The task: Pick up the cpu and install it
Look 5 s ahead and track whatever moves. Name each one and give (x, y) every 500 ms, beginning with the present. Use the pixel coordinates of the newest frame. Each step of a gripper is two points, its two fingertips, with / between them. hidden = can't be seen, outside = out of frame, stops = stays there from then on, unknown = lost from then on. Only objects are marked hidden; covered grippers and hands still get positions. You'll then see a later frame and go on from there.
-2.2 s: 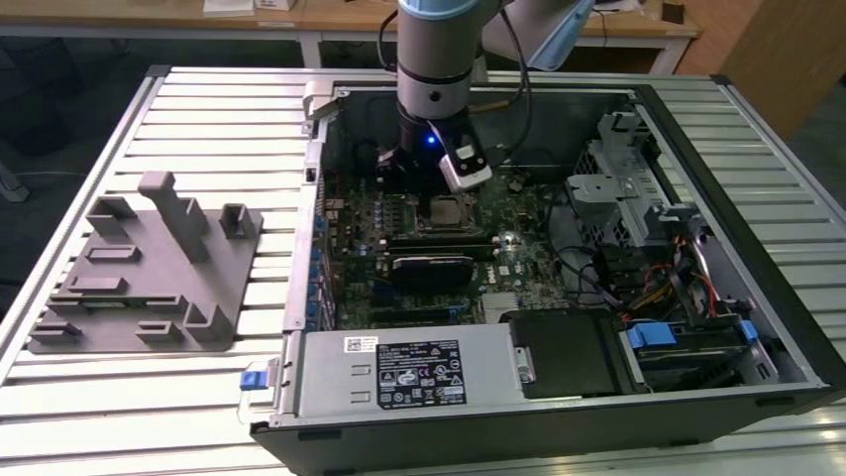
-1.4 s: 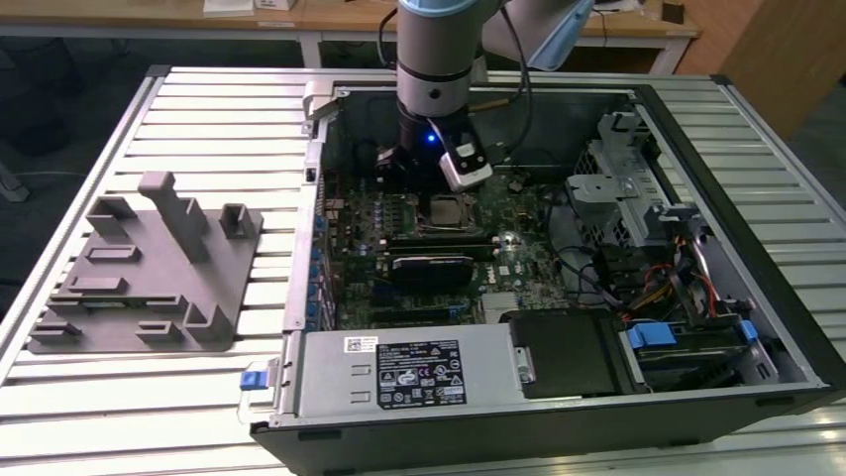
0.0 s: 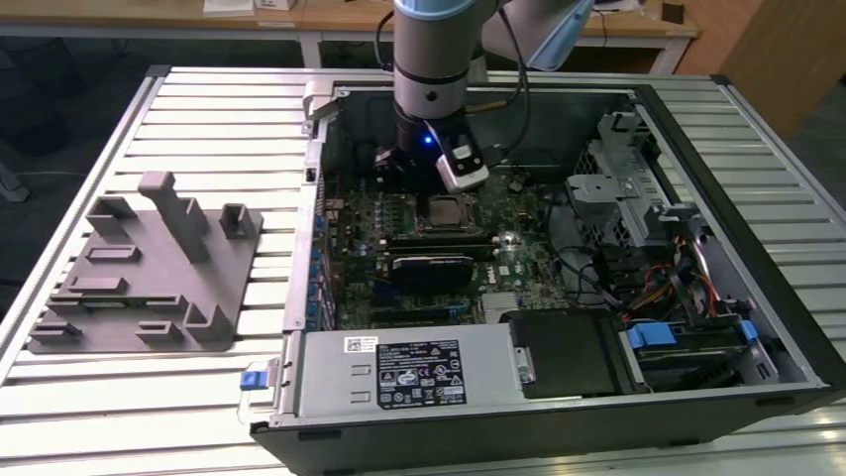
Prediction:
gripper: (421, 209)/(421, 209) (420, 209)/(420, 208) (420, 208)/(420, 208) (420, 207)/(420, 207) (421, 203)/(420, 203) (421, 199)/(420, 199) (422, 197)/(421, 197) (425, 197)/(424, 197) (430, 197)/(429, 197) (435, 198)/(435, 198) (440, 199)/(439, 199)

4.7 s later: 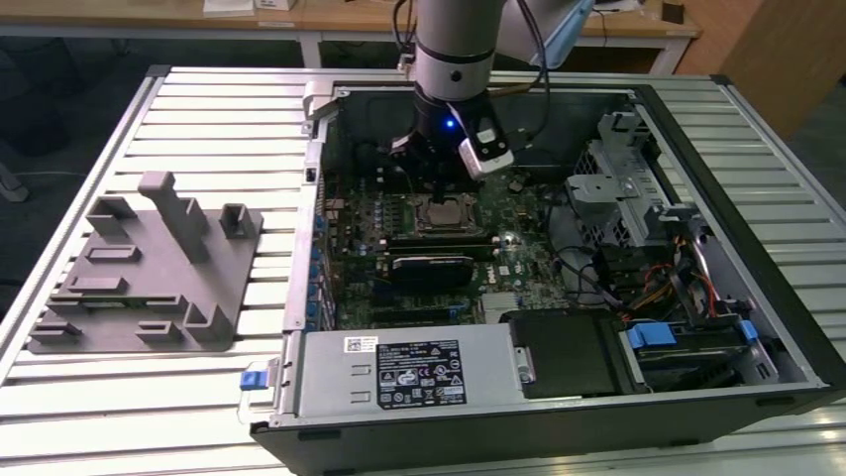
gripper: (437, 199)/(437, 199) (442, 200)/(441, 200) (445, 202)/(445, 202) (446, 203)/(446, 203) (446, 205)/(446, 205) (446, 205)/(446, 205) (446, 206)/(445, 206) (441, 206)/(441, 206) (436, 206)/(435, 206) (427, 206)/(427, 206) (418, 206)/(417, 206)

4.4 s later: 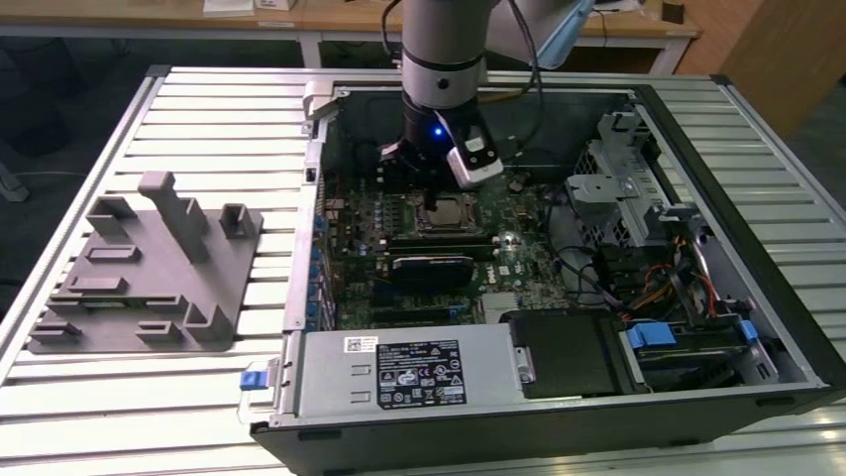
gripper: (429, 206)/(429, 206) (420, 206)/(419, 206) (410, 206)/(410, 206) (402, 206)/(402, 206) (398, 202)/(398, 202) (395, 194)/(395, 194) (394, 187)/(394, 187) (394, 183)/(394, 183) (394, 179)/(394, 179) (394, 173)/(394, 173) (394, 168)/(394, 168)

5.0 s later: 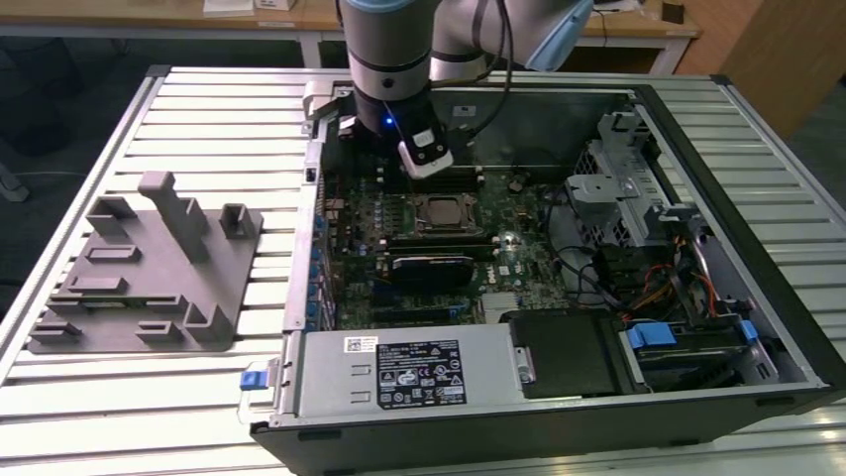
metal CPU socket lever: (408, 184) (410, 184) (414, 184) (422, 184) (425, 185) (429, 187) stops
gripper: (394, 168)/(394, 168) (394, 167)/(394, 167) (397, 167)/(397, 167) (405, 167)/(405, 167) (413, 167)/(413, 167) (417, 168)/(417, 168) (418, 169)/(418, 169) (422, 171)/(422, 171) (424, 174)/(424, 173) stops

